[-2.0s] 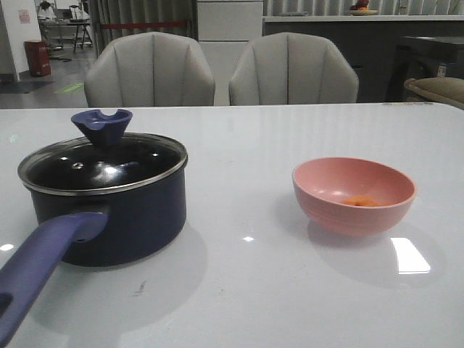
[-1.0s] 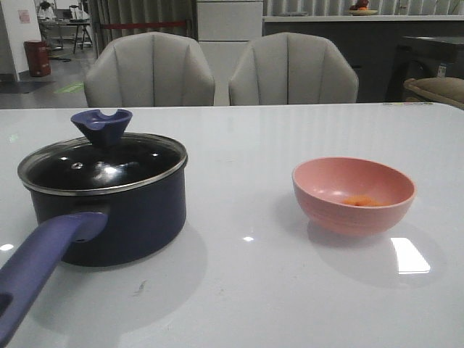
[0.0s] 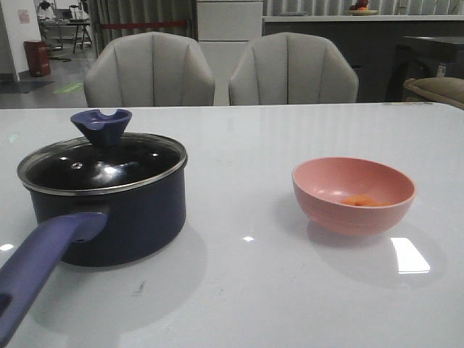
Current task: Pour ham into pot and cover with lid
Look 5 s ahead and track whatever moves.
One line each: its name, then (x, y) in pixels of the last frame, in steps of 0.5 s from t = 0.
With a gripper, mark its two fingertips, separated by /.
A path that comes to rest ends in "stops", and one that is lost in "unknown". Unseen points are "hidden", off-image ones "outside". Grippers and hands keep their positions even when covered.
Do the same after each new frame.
glass lid with blue knob: (102, 157) (102, 157) (102, 157) (102, 157) (102, 157) (102, 157) (102, 157) (102, 157) (84, 142) (22, 94) hidden
left gripper: outside outside outside outside (0, 64)/(58, 64) (43, 93)/(111, 96) (72, 124)/(146, 127) (75, 138)/(146, 142) (59, 123)/(122, 126) (0, 72)/(58, 75) outside

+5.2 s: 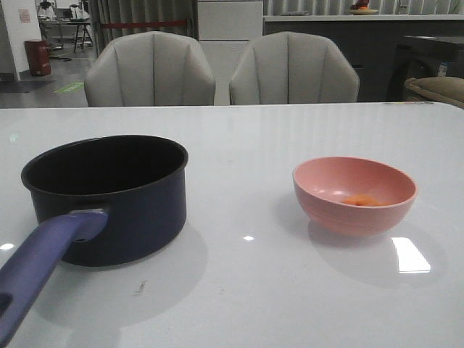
right gripper: outside outside outside outside outside outside outside outside outside (394, 140)/(440, 144) (376, 185)/(421, 188)

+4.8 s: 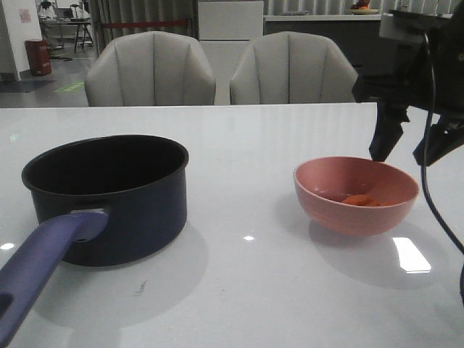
pink bowl: (354, 196) (351, 184) (319, 142) (197, 57) (131, 61) (121, 82) (114, 107) (107, 63) (164, 69) (331, 103) (373, 175)
orange ham slices: (363, 202) (359, 191) (325, 154) (205, 89) (145, 102) (140, 136) hidden hidden hidden hidden hidden
right gripper: (377, 159)/(420, 163) (378, 184)/(414, 187) (356, 142)/(374, 144) (236, 51)/(252, 52) (146, 55)/(163, 59) (152, 111)/(164, 108) (155, 151)/(166, 143) (126, 82)/(144, 82) (205, 61)/(223, 61) (363, 98)/(382, 98) (405, 170)/(427, 170)

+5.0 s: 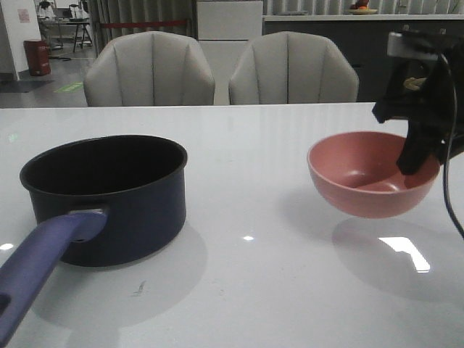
pink bowl: (373, 174) (372, 190) (371, 196) stops
right gripper: (406, 171)/(426, 171) (396, 152)/(431, 150) outside outside outside outside outside outside outside outside outside

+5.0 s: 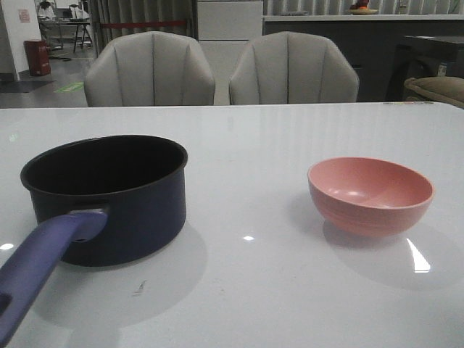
glass lid with blue knob: hidden hidden hidden hidden hidden hidden hidden (75, 122) (88, 139) (95, 149) (95, 149)
left gripper: outside outside outside outside outside outside outside (45, 100)/(107, 99) (62, 118)/(122, 119) (72, 129)/(131, 131) (72, 129)/(131, 131)

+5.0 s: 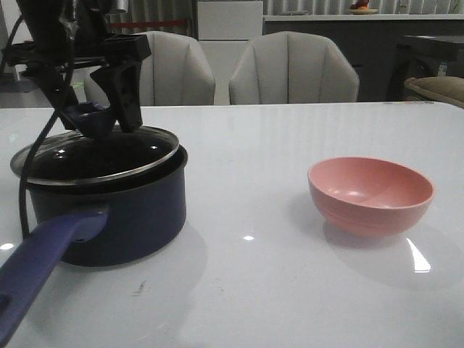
glass lid with blue knob: (95, 149) (106, 155) stops
left gripper: (72, 129)/(131, 131) (83, 134)/(143, 137) outside outside outside outside outside outside outside outside outside

